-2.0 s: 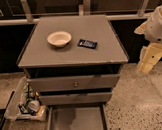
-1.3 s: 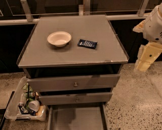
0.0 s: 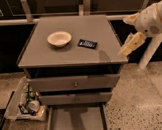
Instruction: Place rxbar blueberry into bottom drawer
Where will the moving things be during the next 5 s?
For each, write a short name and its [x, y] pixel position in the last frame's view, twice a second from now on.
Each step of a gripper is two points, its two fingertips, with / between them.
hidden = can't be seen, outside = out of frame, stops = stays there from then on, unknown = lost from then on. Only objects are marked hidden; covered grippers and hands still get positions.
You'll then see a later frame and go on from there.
robot gripper with yellow fingers: [120, 56]/[124, 20] [111, 54]/[115, 20] [102, 51]/[106, 21] [97, 50]/[100, 23] [96, 50]/[99, 26] [94, 51]/[97, 29] [92, 50]/[95, 29] [91, 51]/[94, 30] [89, 52]/[94, 32] [88, 52]/[94, 33] [87, 52]/[93, 35]

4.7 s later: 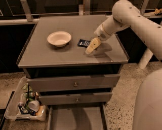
blue snack bar: [87, 44] [87, 44] [87, 44] [85, 45] [85, 45] [87, 45] [92, 46] [99, 47] [105, 55] [107, 66] [104, 80]
robot gripper with yellow fingers: [87, 53]/[94, 34] [87, 52]/[92, 36] [87, 51]/[91, 39] [87, 50]/[89, 42] [87, 49]/[88, 42] [89, 49]/[90, 42] [94, 50]/[96, 42] [101, 53]/[103, 44] [107, 61]/[109, 51] [109, 73]/[111, 62] [105, 86]/[106, 75]

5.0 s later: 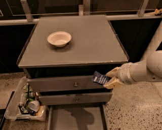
blue snack bar: [104, 80] [100, 80] [94, 86] [89, 94] [89, 101] [86, 101] [82, 101] [80, 102] [82, 104] [85, 107] [85, 109]
robot gripper with yellow fingers: [105, 86]/[106, 75] [101, 87]/[103, 76] [95, 92]/[97, 82] [89, 99]/[92, 90] [88, 106]/[91, 97] [85, 106]/[88, 97] [82, 106]/[84, 97] [80, 107]/[82, 98] [82, 109]/[84, 101] [85, 112]/[87, 104] [85, 114]/[87, 106]

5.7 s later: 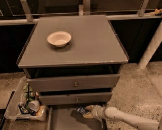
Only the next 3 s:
blue snack bar: [84, 111] [82, 113] [81, 114] [81, 115] [81, 116] [81, 116] [82, 114]
robot gripper with yellow fingers: [84, 116]/[85, 108] [81, 117]/[83, 110] [80, 119]/[82, 111] [81, 120]/[83, 112] [81, 121]/[83, 113] [81, 121]/[83, 113] [82, 118]/[84, 111]

